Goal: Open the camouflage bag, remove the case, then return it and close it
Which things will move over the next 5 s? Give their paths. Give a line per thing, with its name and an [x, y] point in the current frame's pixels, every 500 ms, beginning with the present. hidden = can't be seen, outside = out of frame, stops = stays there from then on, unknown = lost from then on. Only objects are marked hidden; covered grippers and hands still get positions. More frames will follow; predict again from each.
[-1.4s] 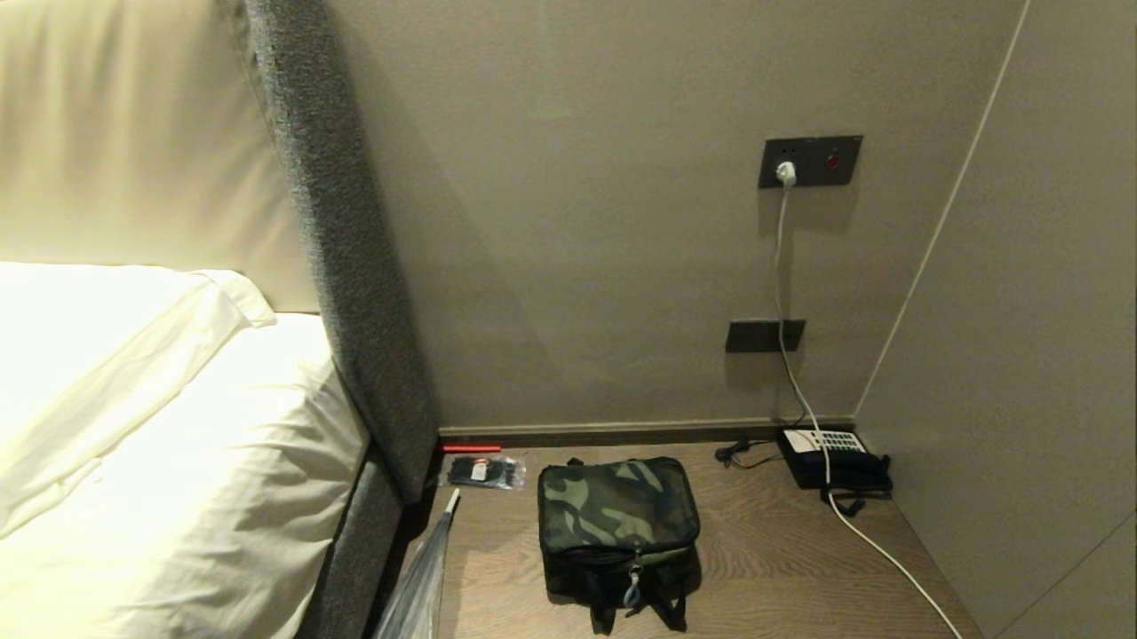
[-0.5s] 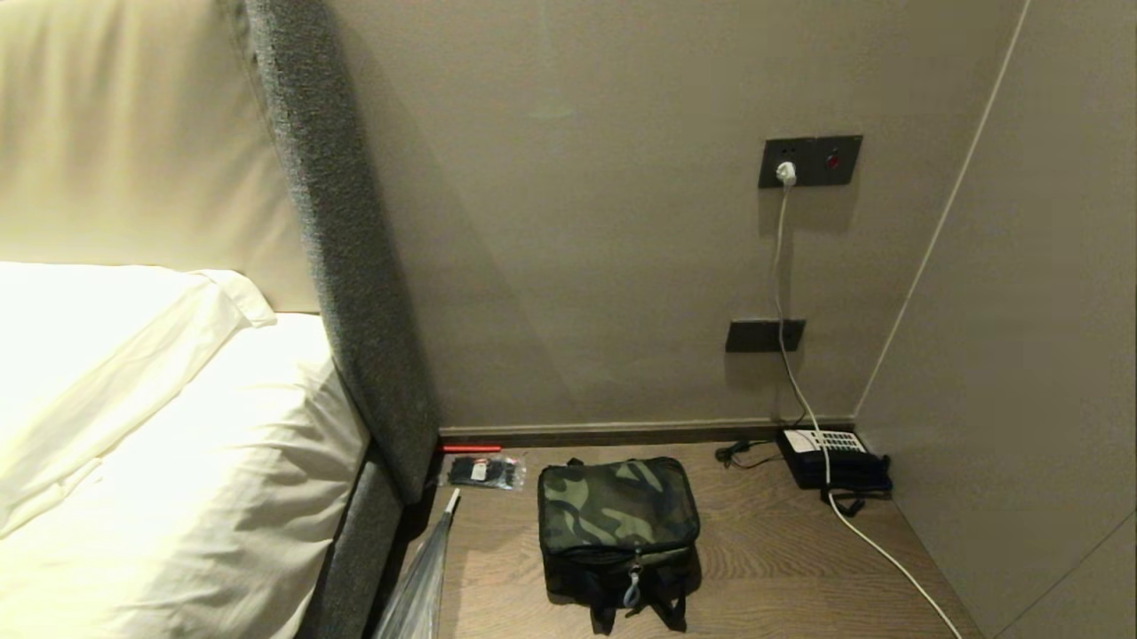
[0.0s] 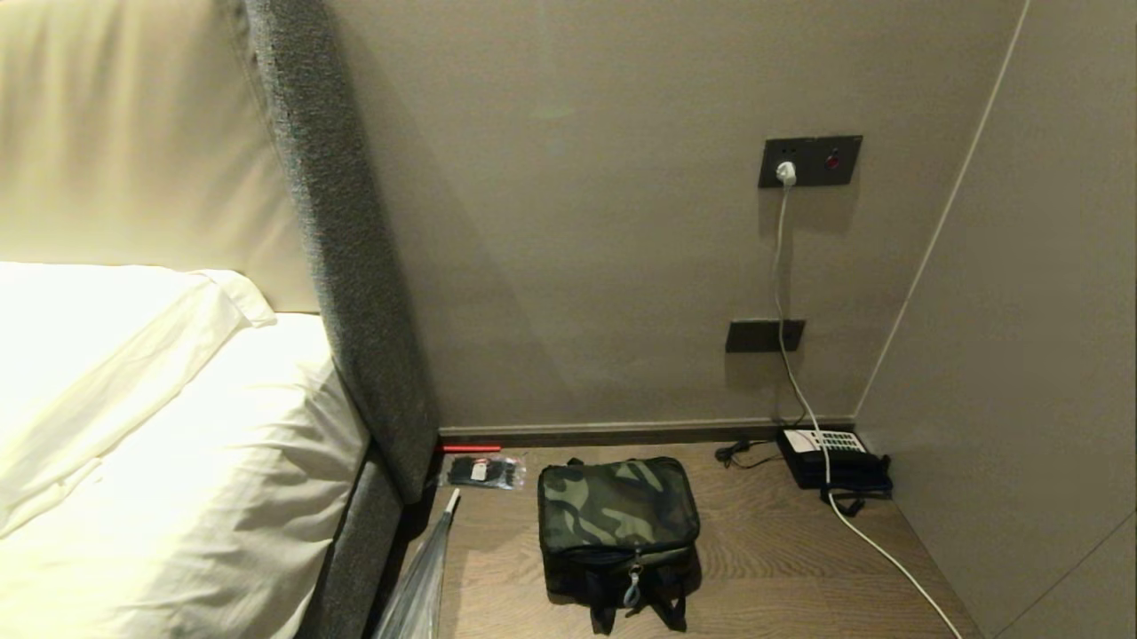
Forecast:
camouflage bag: [618, 529] [618, 529] [618, 529] [618, 527] [618, 516] [618, 488] [620, 465] [621, 438] [623, 414] [625, 390] [628, 367]

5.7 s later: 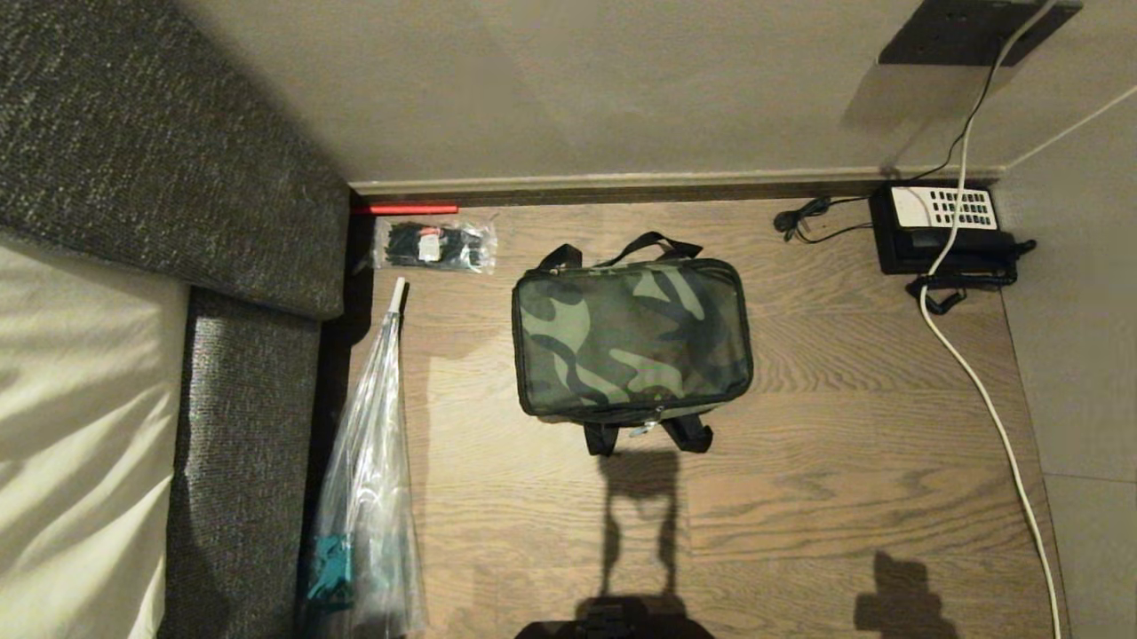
robot's right gripper: outside outside outside outside [865, 455] [746, 441] [697, 470] [664, 455] [655, 444] [662, 427] [662, 426]

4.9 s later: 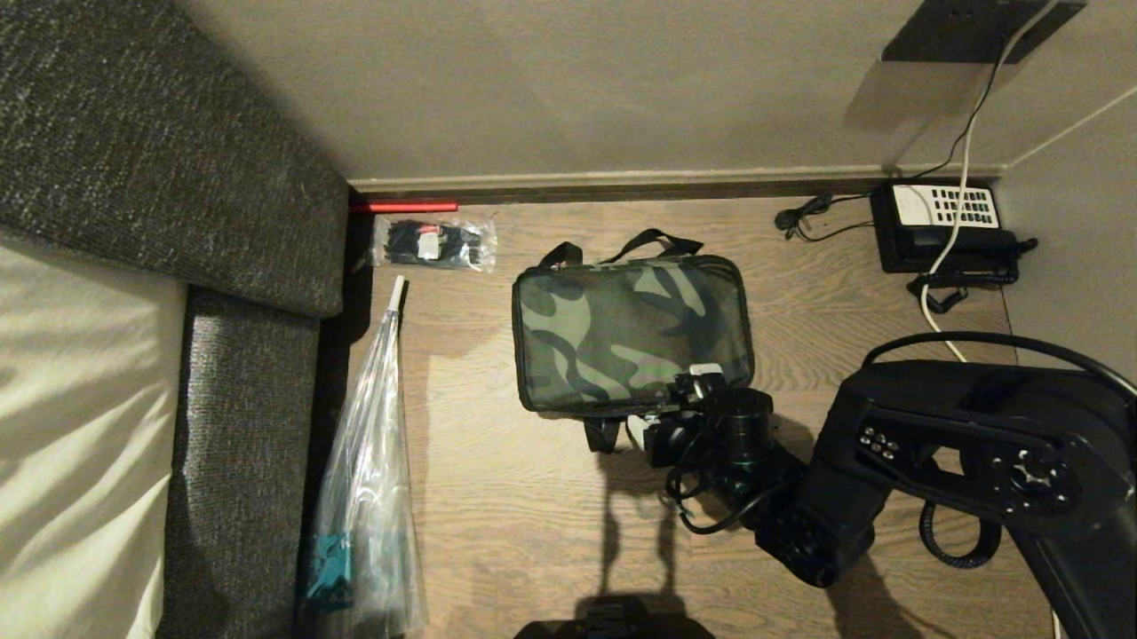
robot's right gripper: [662, 426] [660, 418] [672, 431] [691, 437] [696, 437] [667, 438] [657, 432] [653, 429] [648, 433] [651, 432] [674, 440]

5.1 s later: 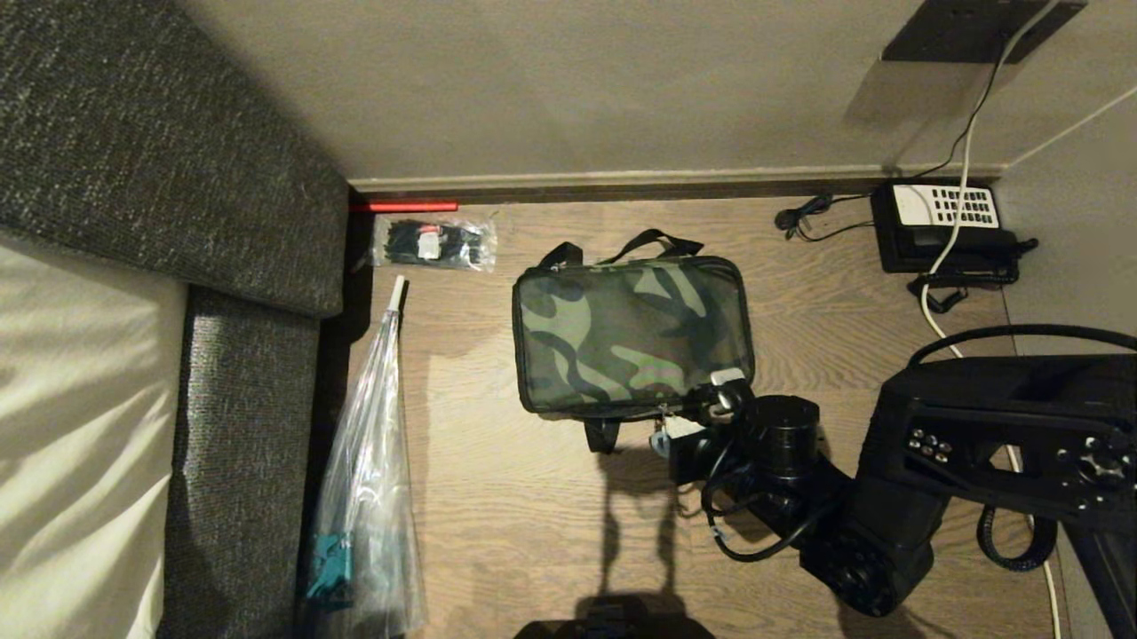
robot's right gripper: [678, 437] [694, 433] [703, 430] [716, 424] [726, 422] [740, 423] [762, 418] [788, 415] [802, 413] [815, 419] [816, 407]

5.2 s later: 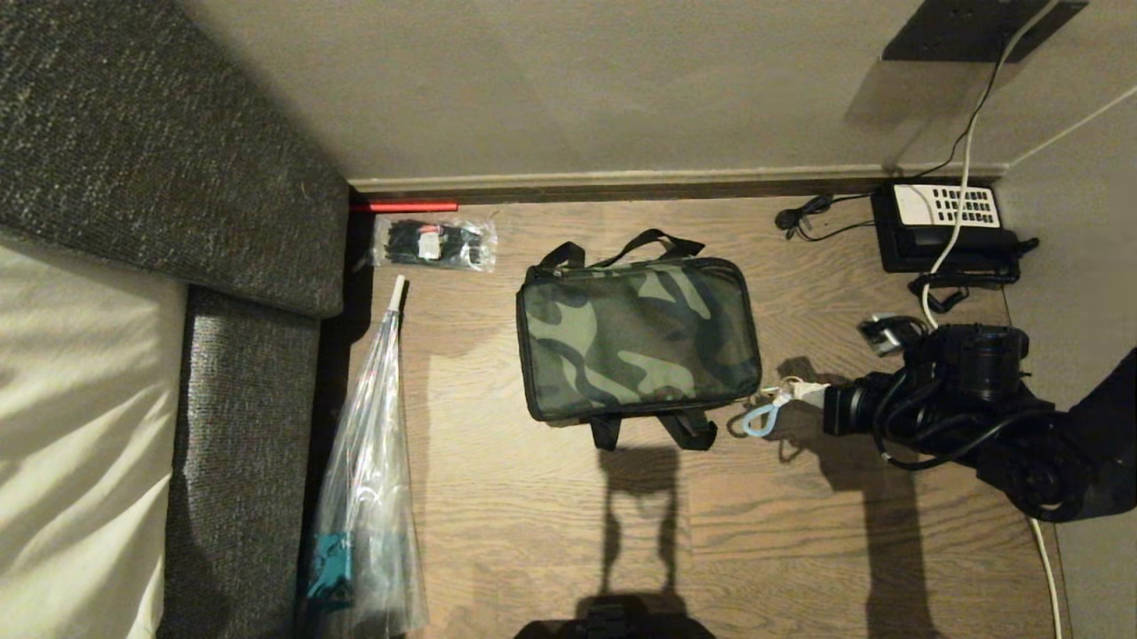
robot's right gripper: [816, 397] [814, 384] [818, 380] [819, 373] [820, 363] [814, 354] [806, 337] [794, 323] [783, 310] [774, 309] [774, 294]

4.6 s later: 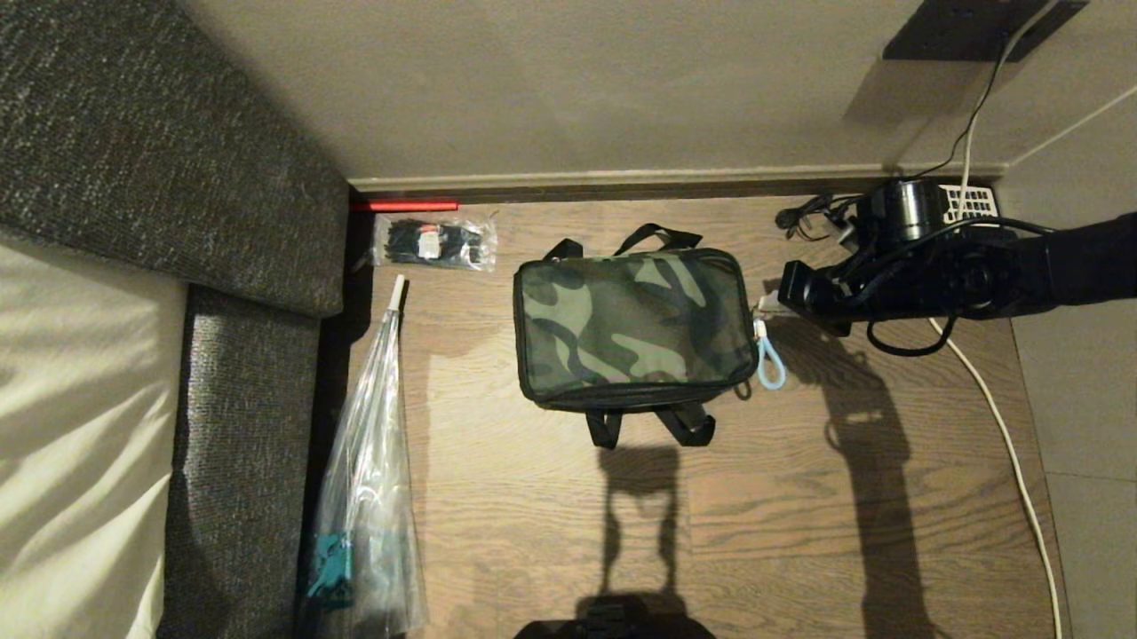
robot's right gripper: [773, 306] [774, 292] [774, 280] [772, 268] [774, 254] [771, 238] [765, 227] [760, 224] [760, 216] [758, 220] [758, 238]

